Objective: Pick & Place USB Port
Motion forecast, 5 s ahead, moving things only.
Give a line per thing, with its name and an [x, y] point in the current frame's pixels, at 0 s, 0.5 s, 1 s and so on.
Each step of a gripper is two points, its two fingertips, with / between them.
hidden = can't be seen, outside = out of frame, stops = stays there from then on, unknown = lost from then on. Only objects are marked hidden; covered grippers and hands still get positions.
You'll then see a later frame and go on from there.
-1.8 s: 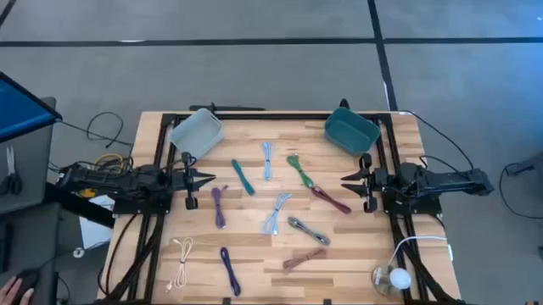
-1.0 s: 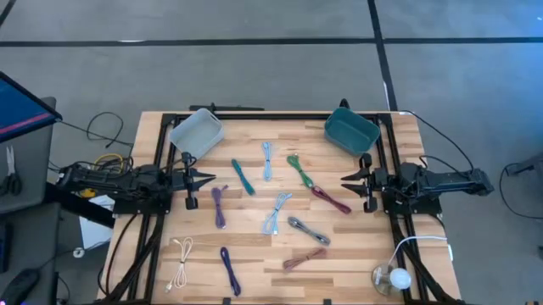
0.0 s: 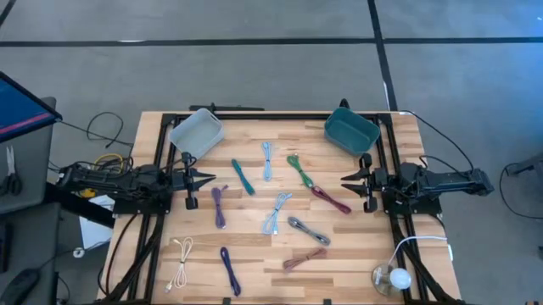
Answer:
robot's right gripper: [341, 184]/[341, 179] [341, 184]/[341, 179] [341, 184]/[341, 179] [341, 184]/[341, 179] [341, 184]/[341, 179] [341, 184]/[341, 179] [344, 180]/[344, 175] [348, 170]/[348, 165] [347, 169]/[348, 164] [343, 175]/[344, 171] [337, 184]/[338, 180]

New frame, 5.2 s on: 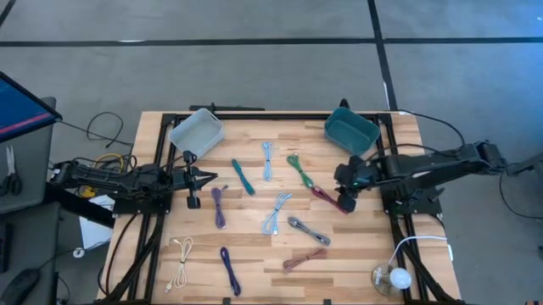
maroon coiled USB cable: [331, 200] [331, 200] [331, 200] [327, 197] [330, 184] [340, 160] [348, 141] [354, 127] [350, 133] [347, 138] [346, 139]
robot's right gripper: [334, 189]/[336, 184] [333, 203]/[336, 193] [332, 206]/[334, 198] [332, 203]/[333, 202] [327, 190]/[327, 190] [345, 157]/[345, 157] [352, 132]/[352, 131] [353, 133]/[353, 133] [350, 138]/[350, 137] stops

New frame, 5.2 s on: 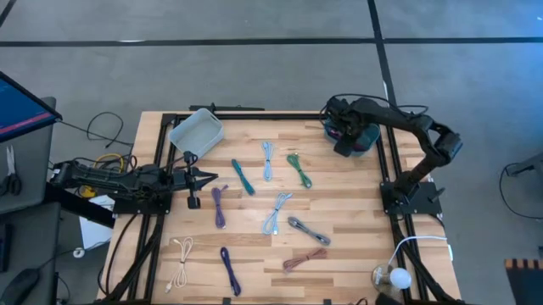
robot's right gripper: [348, 141]/[350, 137] [322, 158]/[323, 153] [321, 171]/[321, 167] [325, 192]/[325, 188] [325, 181]/[325, 178] [323, 180]/[324, 177] [318, 173]/[320, 170] [312, 183]/[317, 177] [305, 187]/[311, 180] [302, 187]/[307, 180] [303, 181]/[304, 180]

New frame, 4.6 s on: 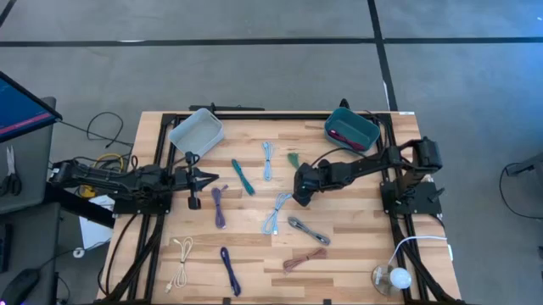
green coiled USB cable: [299, 169] [293, 172] [286, 169] [287, 166] [292, 164] [291, 161] [286, 161] [278, 159] [270, 156] [263, 153] [262, 153]
robot's left gripper: [219, 176]/[219, 177] [219, 176]/[219, 177] [219, 176]/[219, 177] [220, 169]/[220, 170] [223, 167]/[223, 168] [245, 155]/[245, 157] [261, 151]/[260, 157] stops
robot's right gripper: [302, 186]/[307, 179] [302, 181]/[303, 180] [299, 179]/[300, 178] [301, 174]/[302, 172] [307, 177]/[307, 176] [303, 170]/[303, 168] [297, 171]/[297, 169] [287, 170]/[287, 169] [275, 169]/[275, 168] [273, 165]/[274, 163] [271, 164]/[271, 163]

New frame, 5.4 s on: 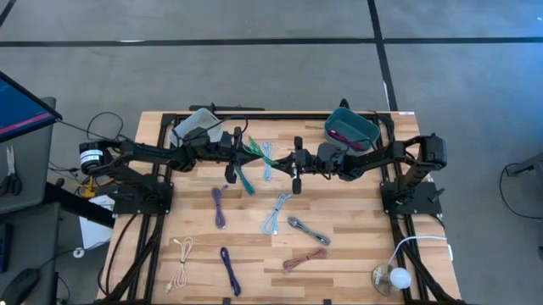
green coiled USB cable: [260, 153] [252, 148] [243, 143] [222, 136] [205, 125] [193, 127] [193, 130] [195, 132] stops
robot's left gripper: [261, 156]/[261, 157] [261, 155]/[261, 155] [256, 147]/[256, 147] [223, 138]/[223, 138] [209, 125]/[209, 125] [197, 126]/[198, 126] [197, 130]/[197, 130] [194, 125]/[200, 127] [205, 122]/[212, 126] [229, 151]/[229, 157] [237, 158]/[237, 164]
robot's right gripper: [271, 164]/[271, 163] [271, 165]/[271, 161] [274, 169]/[275, 164] [290, 165]/[291, 160] [315, 165]/[316, 161] [320, 163]/[321, 160] stops

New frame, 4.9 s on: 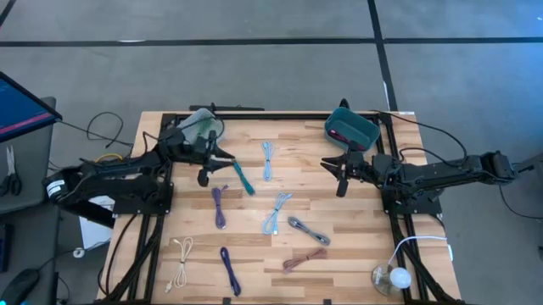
teal coiled USB cable: [243, 177] [243, 177] [243, 177] [243, 177] [243, 177] [243, 179] [246, 176] [251, 167] [257, 156] [259, 153] [261, 153]
robot's left gripper: [235, 158]/[234, 164] [242, 155]/[241, 160] [247, 169]/[245, 174] [248, 174]/[245, 181] [247, 184]/[244, 192] [250, 184]/[248, 190] [254, 182]/[254, 183] [258, 168]/[258, 168] [263, 154]/[263, 154] [264, 152]/[264, 152] [267, 152]/[267, 152]
robot's right gripper: [320, 163]/[321, 160] [320, 165]/[321, 161] [320, 163]/[322, 159] [321, 161]/[322, 157] [321, 161]/[322, 158] [321, 161]/[322, 158] [321, 162]/[322, 159] [321, 162]/[322, 159] [321, 162]/[322, 159] [308, 165]/[311, 157] [277, 168]/[281, 156]

